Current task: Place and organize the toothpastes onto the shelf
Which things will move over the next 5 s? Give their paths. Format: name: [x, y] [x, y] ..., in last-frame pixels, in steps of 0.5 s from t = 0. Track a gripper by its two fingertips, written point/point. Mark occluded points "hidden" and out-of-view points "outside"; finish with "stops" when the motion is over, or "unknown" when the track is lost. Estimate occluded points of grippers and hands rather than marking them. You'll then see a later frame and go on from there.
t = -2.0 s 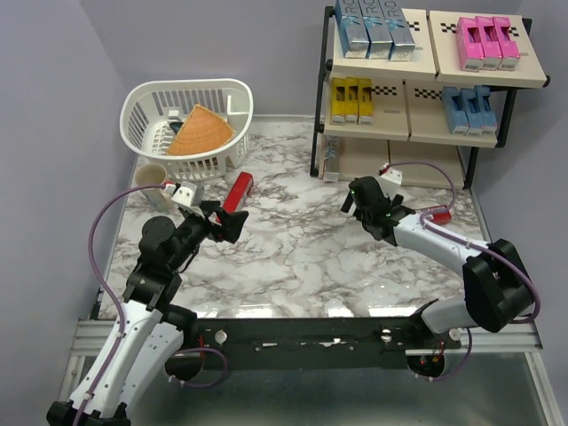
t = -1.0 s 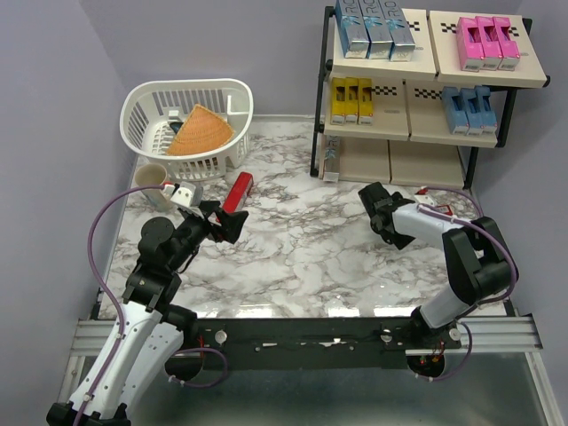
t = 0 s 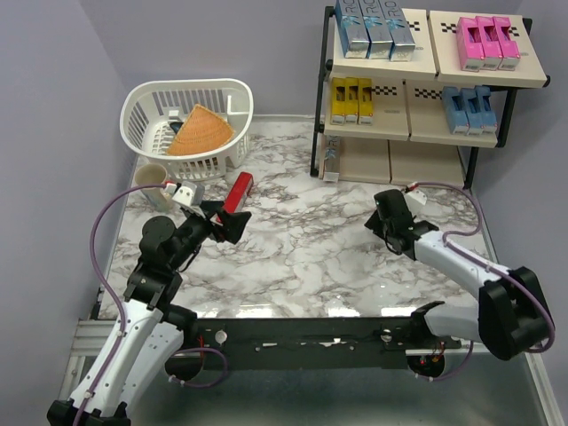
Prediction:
red and silver toothpaste box: hidden [321, 216] [305, 209] [304, 209] [302, 209] [300, 211] [297, 215] [291, 207] [289, 206] [287, 210] [287, 213]
robot's left gripper: [224, 201]/[250, 212] [250, 214]/[267, 219] [277, 205]/[290, 208] [290, 199]/[303, 202] [294, 194]/[306, 197] [291, 196]/[299, 196] [288, 198]/[294, 197] [277, 188]/[281, 184] [273, 196]/[278, 189] [271, 197]/[276, 189] [266, 197]/[272, 190]
robot's right gripper: [371, 221]/[385, 230] [334, 230]/[342, 231] [328, 229]/[331, 225] [327, 229]/[328, 228] [325, 230]/[326, 229] [322, 231]/[323, 231] [318, 230]/[323, 229] [324, 229]/[340, 211] [309, 235]/[326, 212] [297, 238]/[311, 217] [298, 231]/[306, 220]

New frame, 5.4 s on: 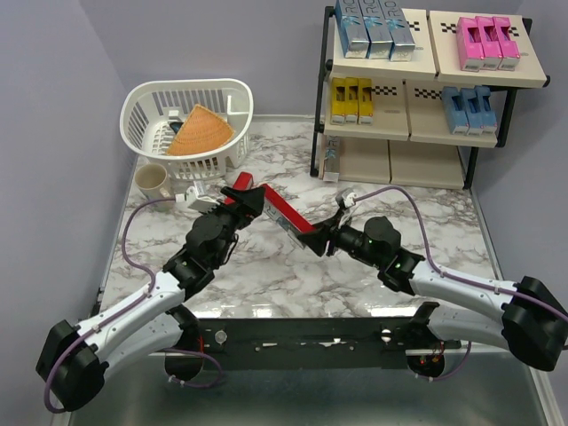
red and silver toothpaste box: [287, 216] [328, 218] [358, 209] [356, 183] [353, 172] [354, 167] stops
robot's left gripper: [245, 198]/[262, 187] [196, 180]/[224, 174] [193, 181]/[229, 184] [195, 185]/[231, 190] [198, 185]/[234, 191] stops
robot's right gripper: [299, 235]/[308, 227] [335, 234]/[343, 235] [364, 220]/[370, 226] [363, 190]/[366, 198] [358, 177]/[359, 185] [356, 166]/[358, 184] [356, 171]/[363, 189] [358, 181]/[373, 194] [358, 176]/[370, 185] [357, 174]/[363, 179] [357, 170]/[361, 173]

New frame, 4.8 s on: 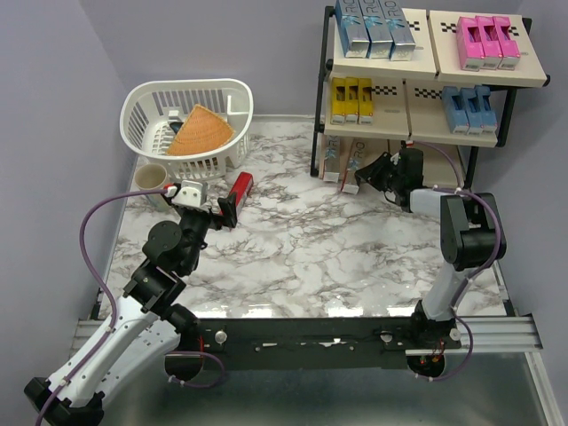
red and silver toothpaste box: [353, 166] [354, 166] [354, 165] [353, 164] [353, 159] [353, 155] [353, 155] [354, 155] [354, 155] [351, 155] [348, 154]
robot's right gripper: [358, 172]/[362, 176] [358, 173]/[365, 178] [357, 189]/[363, 193] [354, 193]/[357, 196] [358, 173]/[361, 175] [357, 170]/[367, 178] [361, 166]/[367, 172] [365, 147]/[369, 155] [362, 149]/[365, 156] [357, 148]/[360, 154] [352, 147]/[354, 153]

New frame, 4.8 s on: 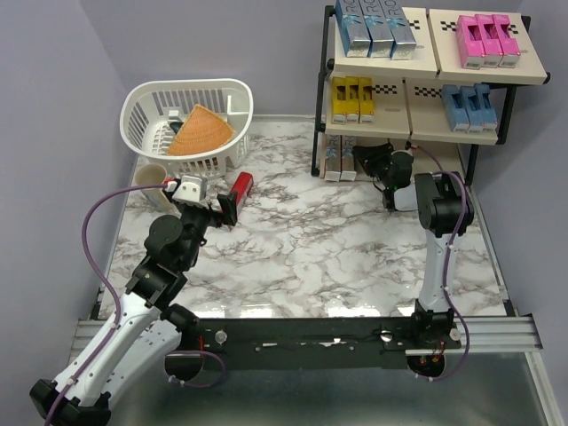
red and silver toothpaste box: [234, 201] [234, 201] [234, 201] [234, 201] [234, 201] [241, 201] [260, 208] [267, 211] [273, 215] [283, 218] [300, 221]
robot's left gripper: [202, 183]/[235, 190] [204, 183]/[237, 191] [212, 189]/[244, 196] [224, 177]/[253, 181] [226, 183]/[252, 188] [240, 193]/[257, 195] [257, 202]/[268, 200] [269, 206]/[279, 202] [272, 209]/[282, 205] [268, 210]/[286, 202] [233, 171]/[262, 165]
robot's right gripper: [353, 148]/[355, 154] [352, 151]/[354, 158] [359, 171]/[367, 185] [345, 197]/[357, 207] [334, 201]/[348, 208] [321, 207]/[337, 209] [290, 243]/[311, 233] [267, 247]/[291, 230] [269, 235]/[291, 223] [276, 233]/[289, 227] [288, 238]/[301, 232]

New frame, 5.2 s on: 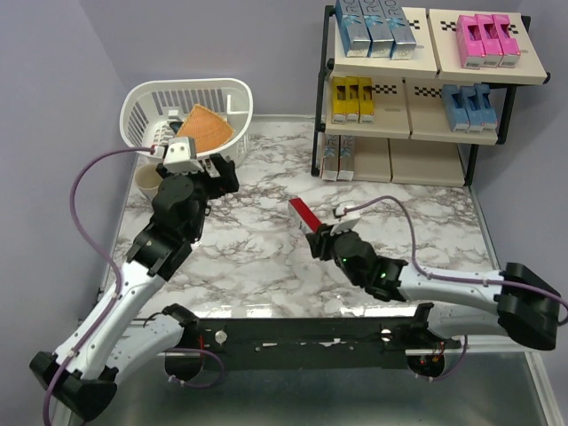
red and silver toothpaste box: [308, 222] [350, 206] [384, 188] [381, 185] [370, 167] [365, 162] stops
robot's left gripper: [197, 166]/[231, 161] [181, 178]/[216, 176] [181, 177]/[216, 176] [183, 178]/[218, 178] [185, 179]/[220, 179] stops
robot's right gripper: [307, 234]/[320, 231] [370, 218]/[381, 223] [393, 193]/[400, 201] [383, 186]/[387, 194] [371, 165]/[374, 174] [362, 167]/[367, 180] [356, 167]/[368, 184] [356, 173]/[372, 188] [358, 178]/[378, 187] [364, 172]/[375, 176] [360, 167]/[370, 170]

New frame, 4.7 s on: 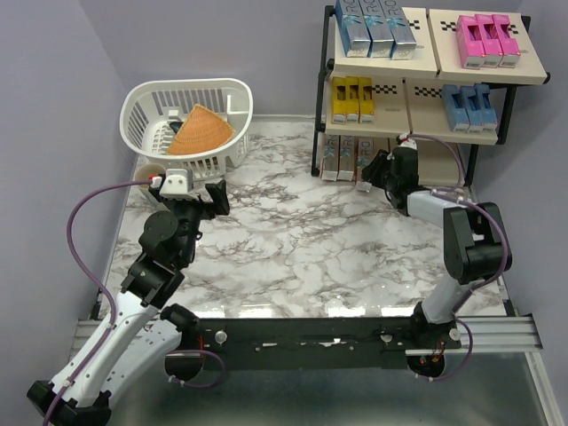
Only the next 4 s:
robot's right gripper: [364, 170]/[373, 173] [361, 171]/[371, 174] [362, 188]/[366, 190] [362, 182]/[363, 183] [370, 174]/[371, 175] [389, 165]/[389, 165] [389, 143]/[389, 143] [374, 145]/[374, 145] [370, 145]/[370, 145]

